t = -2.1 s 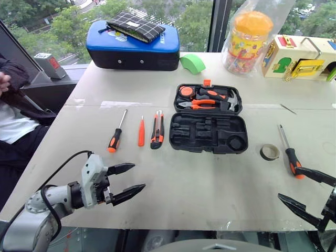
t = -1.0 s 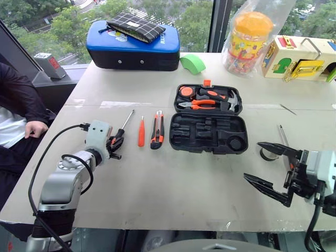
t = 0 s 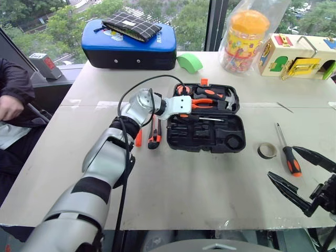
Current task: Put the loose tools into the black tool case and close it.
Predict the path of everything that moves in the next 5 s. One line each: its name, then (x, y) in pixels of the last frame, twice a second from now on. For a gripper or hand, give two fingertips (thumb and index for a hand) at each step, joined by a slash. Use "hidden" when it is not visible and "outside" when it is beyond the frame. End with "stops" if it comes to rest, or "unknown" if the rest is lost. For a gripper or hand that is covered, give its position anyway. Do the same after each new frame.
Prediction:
large black and orange screwdriver: (289, 152) (288, 151) (289, 152) (290, 152) (292, 154) (292, 154) (291, 153) (284, 145) (241, 109) (221, 122) (217, 126)
left gripper: (185, 115)/(184, 120) (182, 108)/(183, 116) (187, 106)/(188, 115) (194, 115)/(196, 117) (195, 107)/(196, 108) (197, 118)/(199, 119) (194, 124)/(196, 143) (195, 140)/(197, 167) (174, 134)/(182, 156) (159, 141)/(170, 163) (154, 141)/(166, 163)
right gripper: (292, 147)/(268, 173) (294, 137)/(271, 164) (291, 130)/(269, 158) (286, 133)/(263, 160) (287, 138)/(263, 163) (288, 141)/(263, 164) (309, 150)/(286, 162) (290, 147)/(281, 154) (241, 108)/(245, 119) (232, 119)/(232, 126) (227, 117)/(226, 123)

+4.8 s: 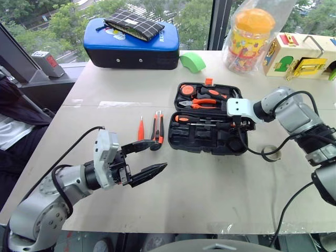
orange voltage tester pen: (141, 133) (138, 133) (140, 132) (145, 132) (164, 128) (183, 130) (191, 128) (191, 127) (189, 128) (190, 128) (192, 127)
left gripper: (156, 141)/(167, 164) (149, 139)/(162, 159) (131, 135)/(150, 144) (128, 136)/(147, 134) (151, 130)/(161, 133) (173, 128)/(175, 134) (182, 124)/(182, 130) (182, 124)/(183, 131) (186, 118)/(187, 122) (189, 125)/(190, 127) (191, 128)/(192, 130)
right gripper: (232, 122)/(232, 128) (222, 114)/(220, 122) (220, 122)/(214, 141) (224, 126)/(218, 158) (238, 133)/(229, 164) (254, 139)/(243, 170) (257, 141)/(243, 172) (260, 140)/(244, 170) (259, 138)/(243, 168) stops

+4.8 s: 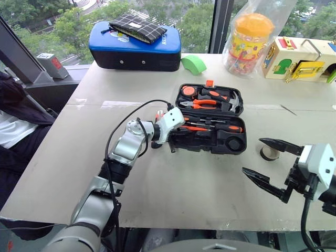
orange and black utility knife: (159, 130) (159, 130) (159, 130) (158, 130) (157, 131) (161, 129) (168, 120) (185, 116) (196, 135) stops
left gripper: (190, 130)/(192, 132) (192, 124)/(193, 126) (193, 117)/(195, 119) (181, 110)/(185, 112) (167, 102)/(174, 105) (149, 130)/(164, 129) (159, 126)/(168, 131) (173, 116)/(178, 126) (182, 130)/(182, 138) (188, 130)/(188, 136) (193, 130)/(194, 134)
right gripper: (259, 139)/(242, 168) (259, 139)/(242, 168) (259, 140)/(242, 169) (256, 138)/(239, 167) (251, 135)/(236, 165) (247, 131)/(234, 162) (249, 132)/(236, 163) (261, 138)/(244, 168) (275, 144)/(254, 173) (271, 145)/(250, 172) (267, 146)/(247, 171)

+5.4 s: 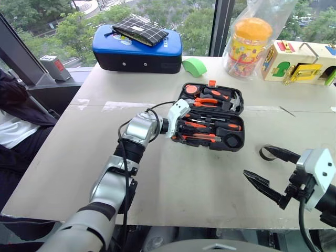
small black and orange screwdriver: (200, 117) (200, 116) (201, 116) (201, 116) (200, 116) (202, 115) (198, 115) (198, 122) (194, 142) (193, 151) (193, 148)
large black and orange screwdriver: (218, 125) (219, 125) (220, 125) (219, 125) (219, 124) (220, 124) (216, 123) (217, 129) (216, 150) (216, 159) (215, 155)
orange voltage tester pen: (191, 124) (192, 124) (192, 124) (192, 124) (191, 124) (193, 123) (188, 123) (190, 131) (187, 155) (185, 165) (185, 160)
orange and black utility knife: (196, 137) (198, 137) (198, 136) (198, 136) (197, 136) (199, 136) (194, 135) (196, 144) (195, 170) (195, 180) (194, 176)
roll of black tape: (269, 152) (270, 153) (265, 151) (251, 146) (236, 141) (235, 140) (230, 139) (234, 146) (237, 170) (238, 180) (237, 175)
black tool case: (208, 118) (209, 117) (209, 117) (209, 117) (209, 117) (210, 117) (206, 115) (207, 121) (205, 142) (204, 151) (204, 146)
left gripper: (198, 130)/(198, 132) (201, 134)/(202, 147) (200, 139)/(202, 159) (188, 141)/(192, 162) (175, 143)/(183, 164) (161, 114)/(177, 118) (177, 107)/(178, 110) (177, 114)/(178, 117) (164, 125)/(166, 127) (159, 125)/(161, 127) (165, 119)/(166, 121)
right gripper: (264, 146)/(244, 171) (265, 149)/(252, 161) (260, 149)/(253, 153) (248, 144)/(242, 149) (235, 139)/(231, 145) (234, 120)/(232, 122) (229, 117)/(228, 119) (236, 121)/(235, 123) (243, 129)/(241, 131) (245, 128)/(243, 130) (240, 122)/(239, 124)
human hand: outside outside (27, 125)/(35, 128) (27, 126)/(35, 129) (27, 126)/(36, 129) (29, 125)/(37, 128) (23, 130)/(31, 133) stops

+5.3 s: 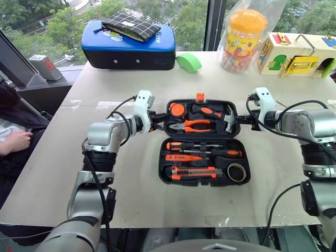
small black and orange screwdriver: (193, 145) (193, 133) hidden hidden hidden hidden hidden hidden hidden hidden hidden
large black and orange screwdriver: (215, 153) (214, 140) hidden hidden hidden hidden hidden hidden hidden hidden hidden
orange voltage tester pen: (185, 157) (185, 143) hidden hidden hidden hidden hidden hidden hidden hidden hidden
orange and black utility knife: (194, 173) (193, 157) hidden hidden hidden hidden hidden hidden hidden hidden hidden
roll of black tape: (236, 173) (233, 158) hidden hidden hidden hidden hidden hidden hidden hidden hidden
black tool case: (204, 143) (205, 126) (202, 140) (200, 143) (198, 129) (198, 126) (197, 126) (196, 126) stops
left gripper: (169, 114)/(170, 117) (165, 104)/(166, 107) (135, 141)/(137, 151) (149, 157)/(150, 162) (168, 150)/(169, 152) (184, 136)/(184, 138) (186, 133)/(186, 135) (184, 133)/(184, 135) stops
right gripper: (237, 118)/(236, 120) (246, 112)/(244, 114) (263, 169)/(259, 177) (239, 170)/(237, 174) (234, 134)/(233, 137) (227, 142)/(225, 145) (219, 146)/(218, 148) (213, 145)/(211, 147) (209, 143)/(208, 145) (206, 147)/(204, 149) (204, 146)/(203, 148)
human hand: (24, 131)/(32, 134) (23, 130)/(32, 133) (20, 131)/(27, 133) (20, 132)/(28, 134) (19, 133)/(27, 136) (20, 134)/(28, 137) (19, 135)/(27, 138) (18, 137)/(26, 140) (17, 139)/(25, 142) stops

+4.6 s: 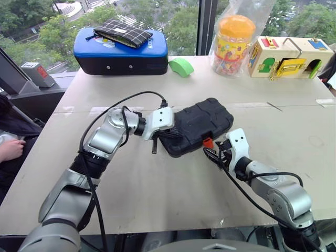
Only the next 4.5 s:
left gripper: (183, 134)/(183, 136) (182, 134)/(183, 137) (182, 135)/(183, 137) (182, 135)/(182, 137) (181, 134)/(182, 137) (181, 134)/(181, 137) (181, 135)/(181, 137) (175, 137)/(178, 144) (169, 140)/(174, 153) (152, 152)/(162, 170)
right gripper: (205, 148)/(203, 150) (204, 146)/(203, 148) (205, 146)/(203, 149) (206, 149)/(204, 151) (207, 150)/(206, 152) (205, 145)/(203, 147) (206, 144)/(204, 146) (220, 143)/(213, 151) (238, 141)/(225, 157) (267, 148)/(250, 169)

